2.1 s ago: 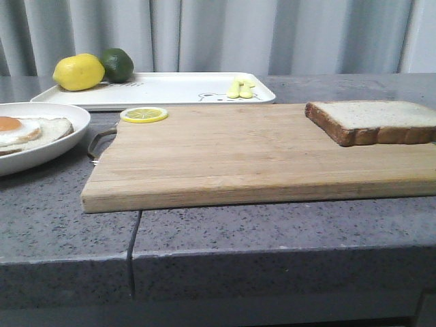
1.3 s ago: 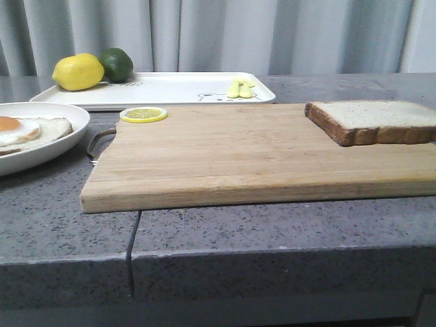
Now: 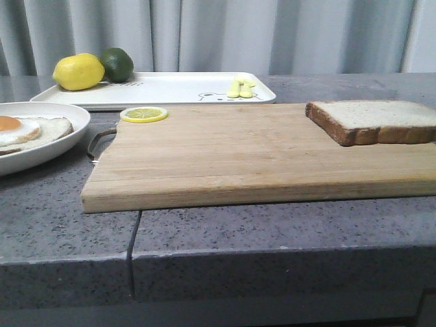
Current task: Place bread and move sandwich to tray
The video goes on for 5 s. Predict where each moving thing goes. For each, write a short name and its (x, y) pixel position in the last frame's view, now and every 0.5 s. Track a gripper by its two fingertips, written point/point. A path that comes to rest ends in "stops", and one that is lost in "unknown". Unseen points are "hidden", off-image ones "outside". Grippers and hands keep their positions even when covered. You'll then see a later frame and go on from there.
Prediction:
robot's right gripper: outside outside outside outside outside outside outside (429, 116)/outside outside outside outside

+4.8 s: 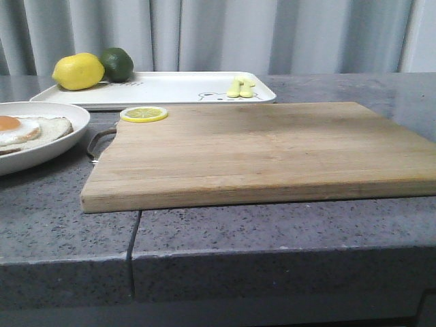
white bread slice with brown crust: hidden hidden (38, 34) (14, 53) (10, 80) (9, 80) (8, 80) (9, 91) (10, 102) (10, 107) (10, 107)
robot's right gripper: outside outside (81, 12)/(89, 26) (50, 36)/(59, 49) (40, 62)/(49, 74) (39, 63)/(49, 75) (34, 62)/(44, 74) (30, 58)/(48, 79) (35, 54)/(57, 79) outside outside

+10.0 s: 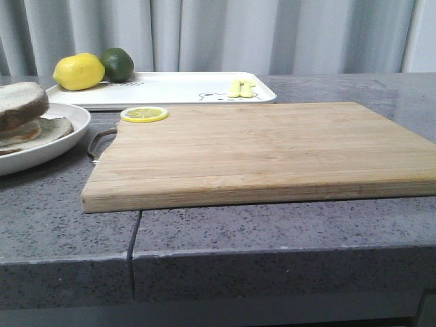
white bread slice with brown crust: (10, 107) (2, 97) (5, 104) (10, 48) hidden (98, 16) (117, 30) (135, 51) (145, 59) (149, 62) (149, 64)
round white plate: (17, 138) (8, 128) (12, 135) (18, 80) (46, 19) (88, 25) (126, 48) (143, 68) (154, 75) (158, 76) (158, 78)
fried egg: (8, 130) (2, 122) (5, 127) (10, 72) hidden (105, 27) (124, 42) (141, 62) (151, 70) (156, 71) (155, 73)
white bread slice: (17, 136) (10, 127) (13, 133) (18, 78) hidden (109, 31) (128, 46) (146, 65) (156, 73) (160, 75) (159, 77)
robot's left gripper: outside outside outside outside outside (39, 4)/(40, 3) (100, 35)/(101, 34) (114, 59)/(115, 58) (128, 55)/(129, 54) (132, 70)/(133, 69) (131, 69)/(132, 68)

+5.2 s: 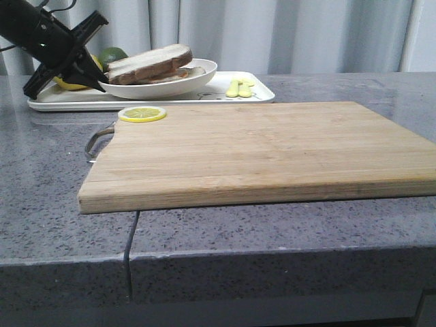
white bread slice with brown crust: (149, 65) (149, 65) (149, 65) (151, 67) (155, 71) (157, 71) (160, 71) (162, 71) (162, 71) (159, 72) (157, 72)
round white plate: (157, 79) (157, 79) (157, 79) (158, 82) (159, 86) (160, 86) (163, 86) (166, 86) (165, 86) (162, 86) (160, 87)
fried egg: (155, 74) (155, 74) (155, 74) (156, 77) (158, 82) (160, 82) (163, 82) (166, 82) (165, 82) (162, 82) (160, 82)
white bread slice: (159, 78) (159, 78) (159, 78) (160, 81) (162, 85) (163, 85) (166, 85) (169, 85) (168, 85) (165, 86) (163, 86)
robot's left gripper: (131, 69)/(131, 68) (131, 69)/(131, 68) (131, 69)/(131, 68) (130, 70)/(132, 67) (129, 69)/(137, 59) (120, 61)/(130, 51) (100, 29)/(111, 20) outside outside outside outside

